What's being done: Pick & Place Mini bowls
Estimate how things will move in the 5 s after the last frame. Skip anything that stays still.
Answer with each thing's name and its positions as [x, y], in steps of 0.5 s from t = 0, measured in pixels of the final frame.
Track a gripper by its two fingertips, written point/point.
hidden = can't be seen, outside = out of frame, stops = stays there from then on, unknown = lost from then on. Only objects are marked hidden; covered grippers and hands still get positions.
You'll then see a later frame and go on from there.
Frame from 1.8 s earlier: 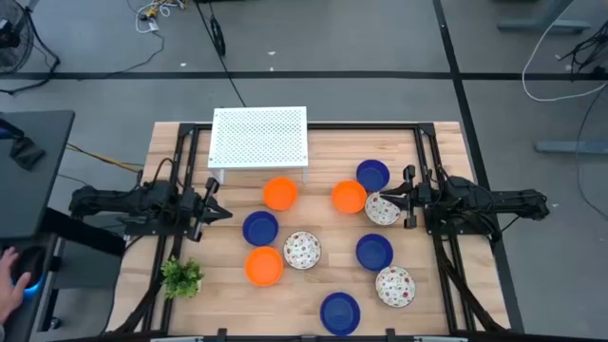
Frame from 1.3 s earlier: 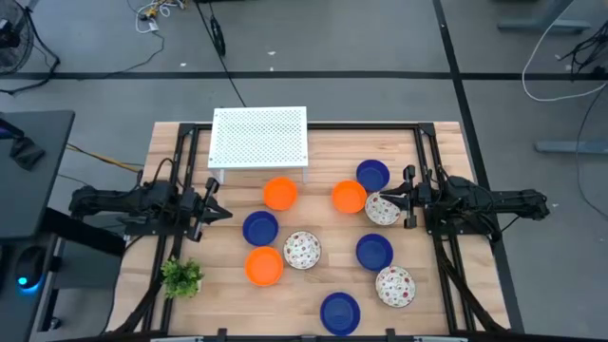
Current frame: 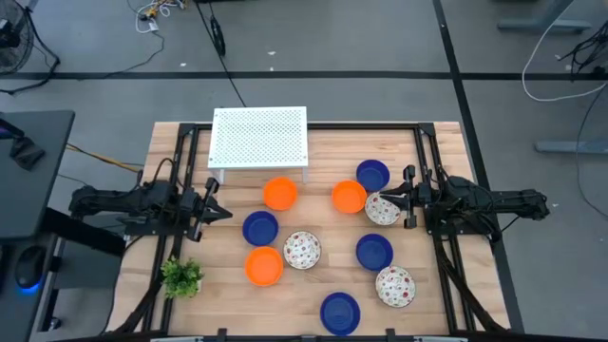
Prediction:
white floral patterned bowl: [302, 250] [302, 250] [302, 250] [302, 249] [303, 247] [305, 247] [311, 215] [298, 145] [283, 111] [285, 115] [287, 115]
robot's left gripper: [233, 216]/[232, 217] [228, 206]/[227, 207] [269, 219]/[269, 220] [300, 252]/[300, 257] [305, 264]/[305, 276] [305, 263]/[305, 265] [317, 236]/[317, 237] [306, 143]/[306, 144] [299, 118]/[299, 118] [296, 123]/[297, 124] [296, 126]/[301, 131]

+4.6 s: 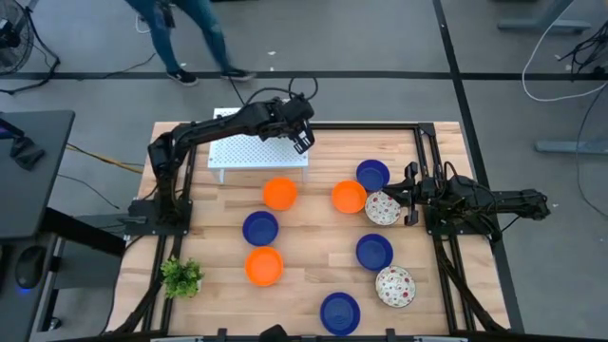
blue bowl: [260, 228] [260, 228] hidden hidden [260, 228] [260, 228] [261, 226] [258, 214] [244, 137] [231, 108] [231, 116]
robot's left gripper: [297, 125]/[298, 126] [295, 126]/[300, 133] [271, 146]/[278, 157] [269, 209]/[278, 219] [273, 223]/[284, 231] [273, 232]/[280, 238] [276, 239]/[276, 240] [269, 228]/[269, 228] [256, 155]/[256, 155] [248, 118]/[248, 118] [249, 127]/[249, 127]

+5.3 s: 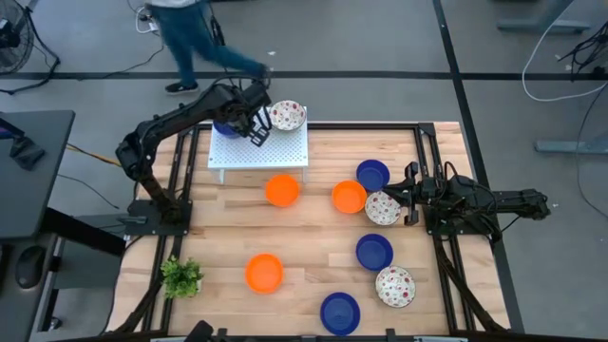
orange bowl: [264, 273] [264, 273] [264, 273] [264, 273] [264, 273] [267, 271] [272, 253] [267, 186] [258, 147] stops
robot's left gripper: [245, 130]/[246, 130] [242, 127]/[249, 133] [250, 150]/[259, 160] [267, 237]/[270, 251] [276, 282]/[272, 298] [272, 284]/[271, 294] [272, 281]/[272, 281] [276, 199]/[276, 199] [269, 165]/[269, 165] [265, 157]/[266, 158] [266, 160]/[267, 160]

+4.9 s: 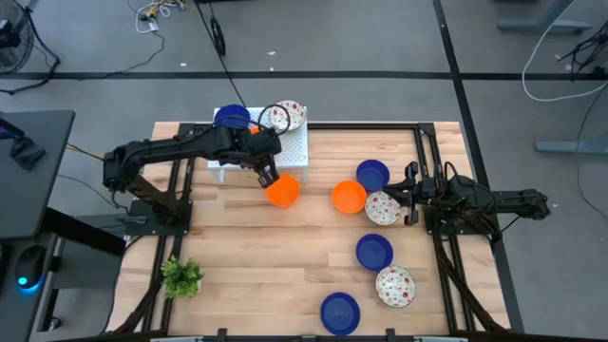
white floral patterned bowl: [383, 208] [383, 208] [383, 208] [383, 208] [383, 208] [382, 207] [377, 208] [346, 179] [301, 123] [286, 106] [286, 109]
orange bowl: [349, 197] [349, 197] [349, 197] [349, 197] [349, 197] [348, 197] [341, 195] [332, 193] stops
robot's left gripper: [266, 159]/[267, 160] [264, 157]/[269, 164] [258, 152]/[266, 163] [280, 182]/[287, 194] [293, 215]/[298, 227] [294, 225]/[299, 237] [294, 225]/[299, 237] [294, 227]/[299, 240] [290, 234]/[294, 247] stops
robot's right gripper: [382, 190]/[382, 187] [382, 190]/[382, 187] [381, 190]/[381, 188] [377, 198]/[377, 196] [368, 218]/[369, 211] [373, 230]/[375, 220] [376, 222]/[376, 221] [348, 206]/[348, 206] [295, 131]/[295, 131] [296, 123]/[296, 123] [295, 126]/[295, 125]

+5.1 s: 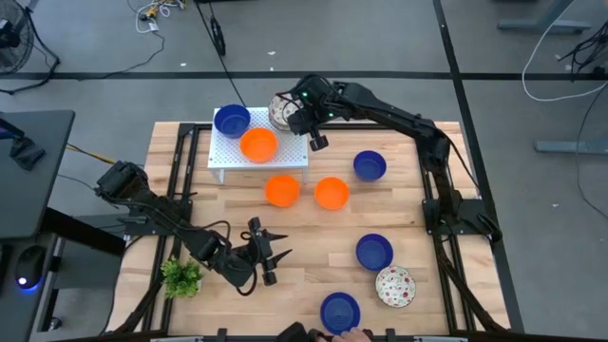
robot's right gripper: [295, 126]/[295, 126] [294, 126]/[294, 125] [295, 128]/[293, 122] [290, 131]/[288, 125] [286, 127]/[286, 127] [288, 119]/[288, 119] [292, 94]/[292, 94] [295, 97]/[295, 97] [298, 99]/[298, 99] [301, 105]/[301, 105] [347, 195]/[347, 195]

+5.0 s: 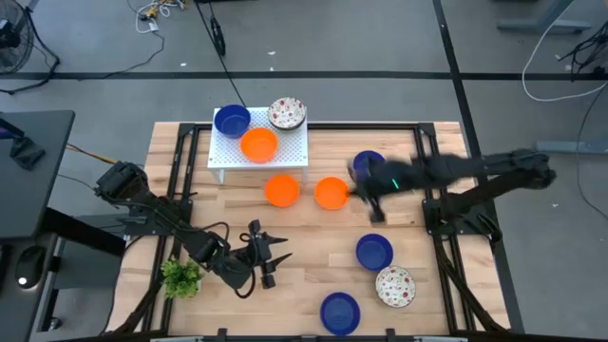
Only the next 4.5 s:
orange bowl: [282, 190] [282, 190] [282, 190] [284, 197] [284, 203] [275, 187] [256, 132] [256, 134] [257, 139] [257, 141]
robot's left gripper: [288, 240]/[292, 254] [293, 239]/[296, 253] [290, 207]/[293, 218] [286, 203]/[289, 210] [296, 230]/[296, 231] [280, 206]/[280, 206] [268, 147]/[268, 147] [271, 147]/[272, 147] [272, 153]/[273, 153] [272, 153]/[274, 154]
robot's right gripper: [347, 195]/[347, 195] [376, 258]/[376, 258] [361, 255]/[361, 254] stops

